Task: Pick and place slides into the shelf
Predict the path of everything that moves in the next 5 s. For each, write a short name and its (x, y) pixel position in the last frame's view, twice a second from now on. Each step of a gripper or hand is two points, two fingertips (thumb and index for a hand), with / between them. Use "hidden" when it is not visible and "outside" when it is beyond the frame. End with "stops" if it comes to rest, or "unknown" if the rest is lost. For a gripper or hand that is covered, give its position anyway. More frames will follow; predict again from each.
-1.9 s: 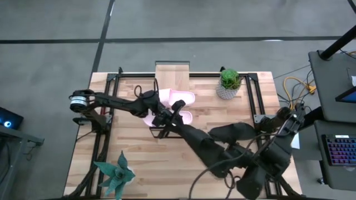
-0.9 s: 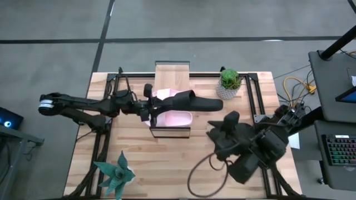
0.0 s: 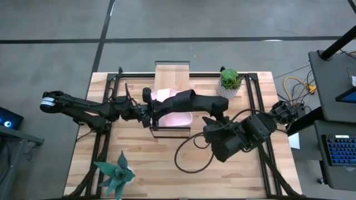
black slide sandal: (196, 103) (190, 104) (189, 105) (193, 114) (194, 116) (191, 119) (191, 118) (188, 110) (186, 100) (183, 91) (185, 85)
robot's left gripper: (172, 107)/(172, 109) (172, 109)/(172, 111) (171, 108)/(172, 113) (160, 105)/(161, 113) (170, 107)/(171, 114) (179, 109)/(179, 115) (179, 111)/(179, 111) (174, 101)/(174, 101) (170, 94)/(170, 94) (165, 86)/(165, 86) (170, 88)/(170, 88)
robot's right gripper: (203, 116)/(203, 107) (202, 108)/(202, 99) (202, 108)/(202, 105) (206, 112)/(206, 110) (204, 117)/(204, 115) (202, 119)/(202, 117) (201, 119)/(201, 117) (200, 115)/(201, 108) (203, 109)/(204, 101) (201, 114)/(200, 106) (182, 116)/(180, 110)

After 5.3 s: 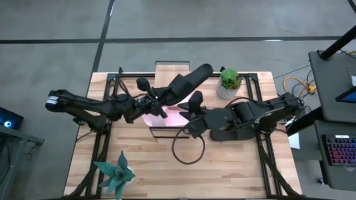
black slide sandal: (187, 84) (196, 87) (196, 85) (196, 85) (192, 88) (181, 98) (171, 108) (168, 113) (168, 112) (167, 97) (171, 96)
robot's left gripper: (171, 87)/(171, 87) (179, 88)/(179, 88) (180, 88)/(180, 88) (180, 89)/(180, 89) (166, 82)/(168, 86) (152, 94)/(154, 103) (152, 99)/(155, 107) (162, 101)/(165, 109) (168, 102)/(169, 105) (157, 89)/(158, 90) (160, 91)/(160, 92)
robot's right gripper: (180, 112)/(178, 106) (179, 107)/(177, 101) (180, 103)/(179, 98) (180, 100)/(180, 99) (179, 103)/(179, 102) (176, 116)/(176, 115) (175, 125)/(175, 124) (177, 130)/(176, 128) (176, 130)/(176, 128) (179, 107)/(180, 96) (186, 108)/(186, 98)

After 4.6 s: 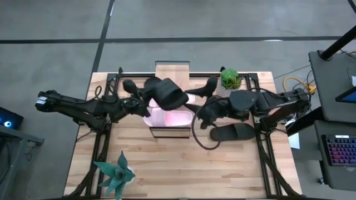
black slide sandal: (166, 93) (173, 97) (179, 99) (183, 99) (180, 97) (176, 95) (172, 89) (172, 82) (173, 78) (176, 77) (176, 79)
human hand: outside outside outside outside outside outside outside (215, 199)/(219, 196) (210, 197)/(217, 188) (203, 193)/(214, 174) (202, 193)/(211, 175)
robot's left gripper: (155, 87)/(156, 89) (161, 91)/(161, 93) (168, 92)/(169, 94) (172, 92)/(172, 93) (171, 91)/(171, 93) (163, 96)/(164, 104) (142, 95)/(144, 106) (139, 97)/(141, 107) (135, 93)/(138, 103) stops
robot's right gripper: (184, 104)/(185, 93) (186, 109)/(186, 100) (188, 110)/(186, 102) (191, 107)/(190, 99) (188, 99)/(188, 99) (185, 97)/(185, 97) (177, 85)/(177, 85) (181, 74)/(181, 74) (186, 69)/(186, 69) (185, 71)/(184, 71) (186, 77)/(186, 77)

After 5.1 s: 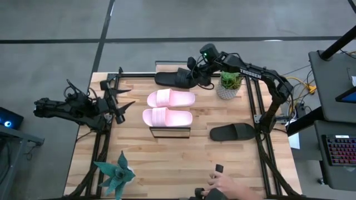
human hand: (202, 193)/(211, 175) (203, 191)/(216, 177) (207, 189)/(224, 181) (224, 194)/(236, 190) outside outside outside (235, 199)/(239, 195) (231, 198)/(236, 193) (228, 197)/(233, 192) (227, 197)/(231, 192)
robot's right gripper: (187, 78)/(187, 78) (187, 79)/(186, 77) (189, 78)/(187, 73) (190, 76)/(188, 71) (190, 85)/(189, 82) (196, 90)/(194, 87) (199, 88)/(198, 84) (199, 88)/(198, 83) (195, 86)/(194, 81) (194, 85)/(193, 82) (192, 86)/(192, 85)

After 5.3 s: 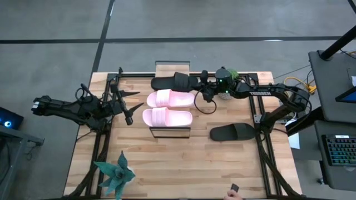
robot's left gripper: (140, 93)/(143, 102) (140, 92)/(143, 101) (139, 91)/(143, 101) (141, 92)/(145, 101) (142, 90)/(146, 100) (147, 92)/(151, 101) stops
robot's right gripper: (192, 87)/(191, 87) (193, 91)/(192, 87) (197, 91)/(196, 85) (203, 89)/(204, 82) (202, 89)/(203, 83) (205, 95)/(207, 90) (211, 109)/(213, 106) (221, 118)/(225, 115) (227, 133)/(230, 129) (228, 131)/(232, 128) (233, 134)/(237, 132)

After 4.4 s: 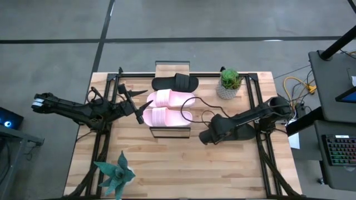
black slide sandal: (233, 132) (233, 132) (233, 132) (229, 133) (226, 133) (218, 130) (211, 124) (209, 121) (209, 120) (208, 119) (205, 119)
robot's left gripper: (148, 91)/(152, 99) (148, 91)/(152, 99) (148, 91)/(152, 99) (148, 91)/(153, 100) (148, 91)/(153, 100) (159, 109)/(160, 117) (177, 118)/(175, 125) (191, 131)/(188, 138) (198, 130)/(196, 137) (199, 126)/(197, 133) (200, 125)/(198, 131)
robot's right gripper: (227, 131)/(231, 128) (235, 133)/(239, 131) (235, 134)/(240, 132) (238, 132)/(242, 130) (238, 131)/(238, 131) (222, 127)/(222, 127) (217, 118)/(217, 117) (216, 110)/(216, 110) (216, 109)/(216, 109) (215, 109)/(215, 109) (211, 108)/(211, 107)

